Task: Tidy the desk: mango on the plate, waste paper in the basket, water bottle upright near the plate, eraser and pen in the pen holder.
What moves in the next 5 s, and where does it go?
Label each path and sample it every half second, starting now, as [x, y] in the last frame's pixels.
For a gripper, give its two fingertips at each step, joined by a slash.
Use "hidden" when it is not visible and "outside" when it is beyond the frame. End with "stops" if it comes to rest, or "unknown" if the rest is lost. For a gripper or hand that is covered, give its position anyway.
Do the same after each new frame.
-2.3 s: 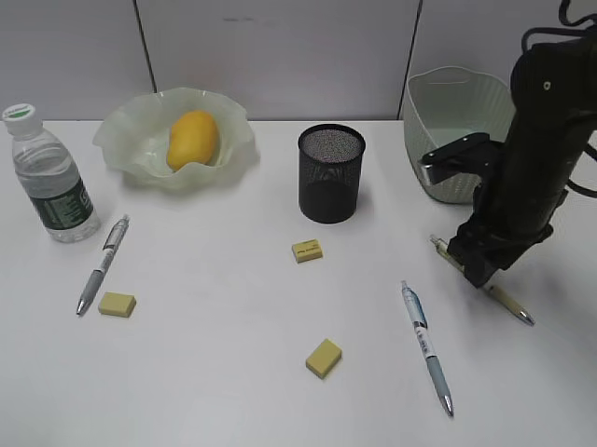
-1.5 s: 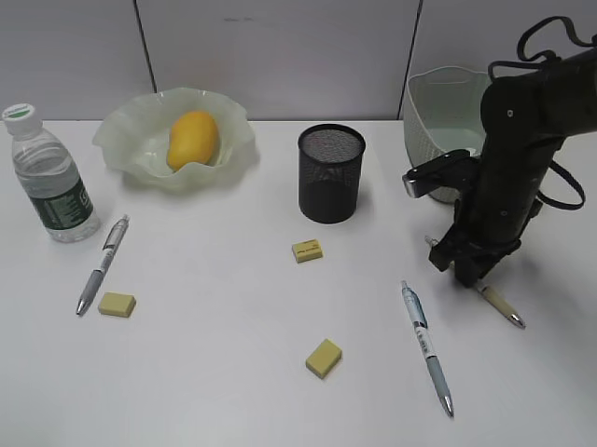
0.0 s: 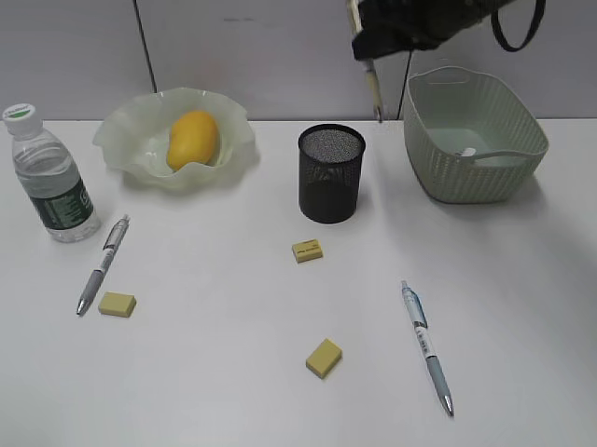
beige pen: [366, 58] [330, 61] [325, 119] [326, 158] stops
robot's right gripper: [357, 46]/[367, 45] [319, 66]/[328, 63] [321, 121]/[329, 118] [311, 140]/[335, 127] [353, 128]/[382, 114] [427, 174]/[464, 161] [488, 191]/[531, 176] outside outside outside outside

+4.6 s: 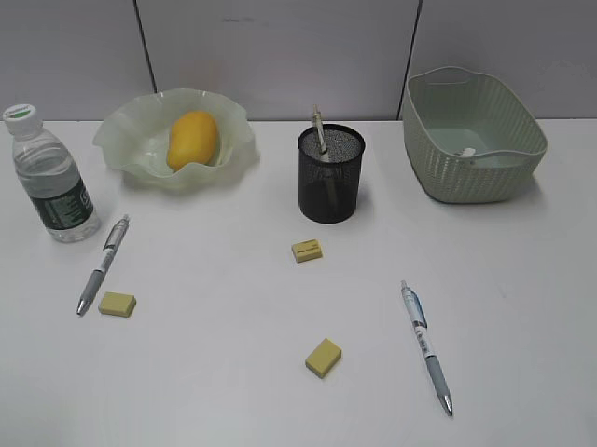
grey pen: [103, 265] [103, 265] [103, 265] [103, 265] [103, 265] [103, 265] [103, 265] [103, 265] [104, 266] [109, 251] [153, 178]
robot's left gripper: outside outside outside/[10, 189] [3, 230]/[56, 236] [55, 241]/[100, 246] [82, 242]/[121, 248] [82, 249]/[117, 256] [89, 249]/[120, 255] [105, 265]/[119, 267] [105, 255]/[113, 256] [146, 175]/[154, 176]

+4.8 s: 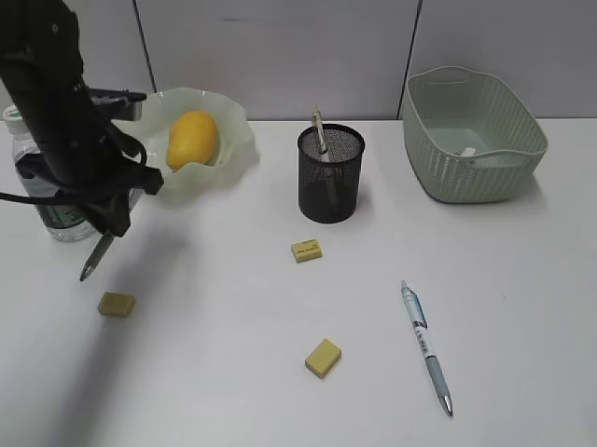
grey pen: [112, 232] [198, 120] [269, 55] [320, 61] [340, 101] [342, 146] [342, 158] stops
robot's left gripper: [113, 225]/[121, 227] [193, 109]/[202, 108] outside [337, 45]/[345, 46] [340, 108]/[348, 109] [326, 116]/[359, 124] [312, 48]/[353, 54] [204, 173]/[244, 192] [142, 191]/[182, 211] [11, 229]/[52, 258] outside

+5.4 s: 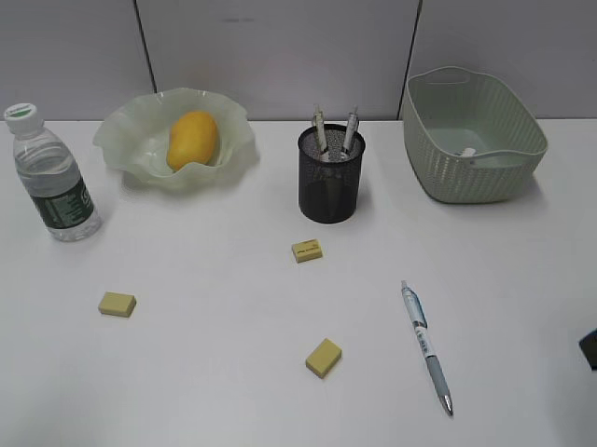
blue pen: [427, 347] [427, 347] [427, 347] [427, 347] [427, 347] [427, 349] [419, 289] [371, 138] [350, 90] [334, 73] [326, 119]
robot's right gripper: outside [510, 297]/[556, 287] [452, 292]/[497, 282] [425, 326]/[466, 319] [409, 347]/[442, 342] [418, 345]/[429, 343] [410, 278]/[420, 276] [362, 119]/[372, 119] [343, 32]/[354, 32] [328, 71]/[337, 69] [323, 102]/[334, 100]

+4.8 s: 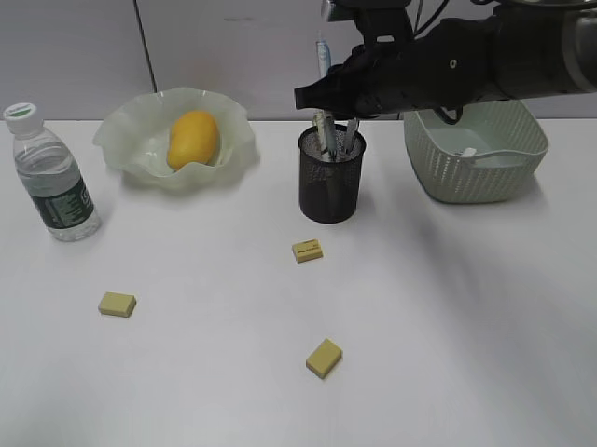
blue pen: [327, 100] [323, 158] stops
robot's left gripper: outside outside outside outside outside outside outside outside outside [46, 285]/[93, 299] [56, 294]/[113, 296]
robot's right gripper: [324, 97]/[333, 96] [313, 117]/[347, 111] [334, 165]/[371, 155] [389, 190]/[427, 172] [447, 139]/[494, 120] [579, 246]/outside outside outside stops

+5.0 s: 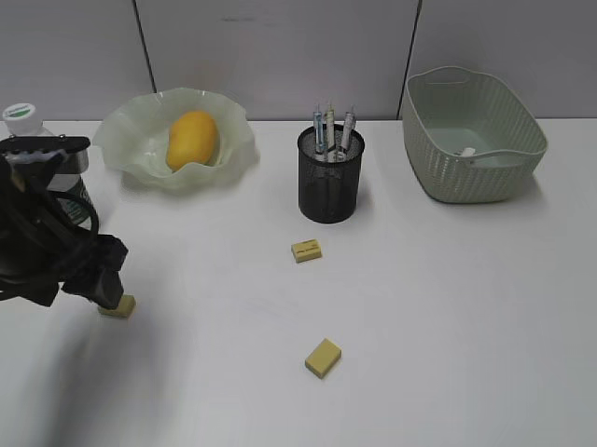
yellow eraser: [117, 305] [117, 305] [115, 305] [112, 304] [113, 278] [160, 188] [256, 119] [319, 125] hidden hidden hidden
robot's left gripper: [52, 295]/[109, 298] [85, 301]/[139, 302] [96, 308]/[138, 310] [102, 305]/[129, 307] [100, 287]/[128, 287] [137, 172]/[164, 169] [259, 112]/[284, 110] [315, 123]/[339, 121] [309, 135]/[345, 133] [268, 48]/[313, 47] [148, 49]/[196, 59]

